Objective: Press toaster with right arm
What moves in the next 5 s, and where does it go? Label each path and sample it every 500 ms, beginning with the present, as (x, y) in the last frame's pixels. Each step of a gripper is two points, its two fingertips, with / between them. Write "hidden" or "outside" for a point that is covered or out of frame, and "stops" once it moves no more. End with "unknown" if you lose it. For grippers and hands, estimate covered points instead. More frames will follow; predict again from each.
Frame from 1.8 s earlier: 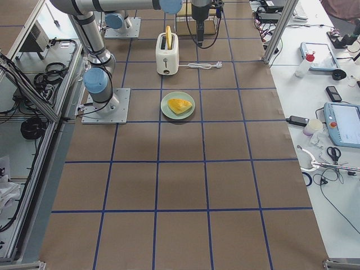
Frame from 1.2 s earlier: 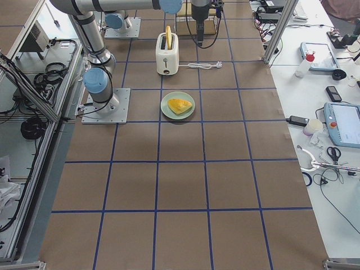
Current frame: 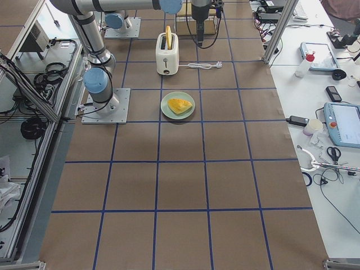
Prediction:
robot's right gripper: (198, 36)/(198, 47) (184, 45)/(184, 47) (172, 50)/(172, 50) (166, 52)/(166, 53) (163, 52)/(163, 52) (161, 57)/(161, 57) (163, 57)/(163, 57) (166, 56)/(166, 56) (165, 57)/(165, 57) stops

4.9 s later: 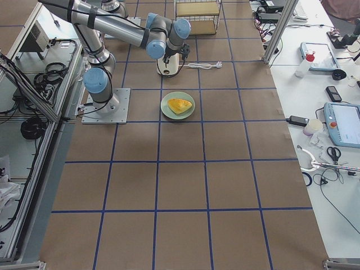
robot's right gripper: (164, 59)/(164, 59) (164, 61)/(164, 61) (165, 62)/(165, 62) (165, 64)/(165, 64) (165, 66)/(164, 66) (168, 64)/(168, 64) (174, 56)/(173, 57) (184, 49)/(184, 49) (200, 43)/(200, 48) (204, 36)/(204, 47) (203, 33)/(204, 45)

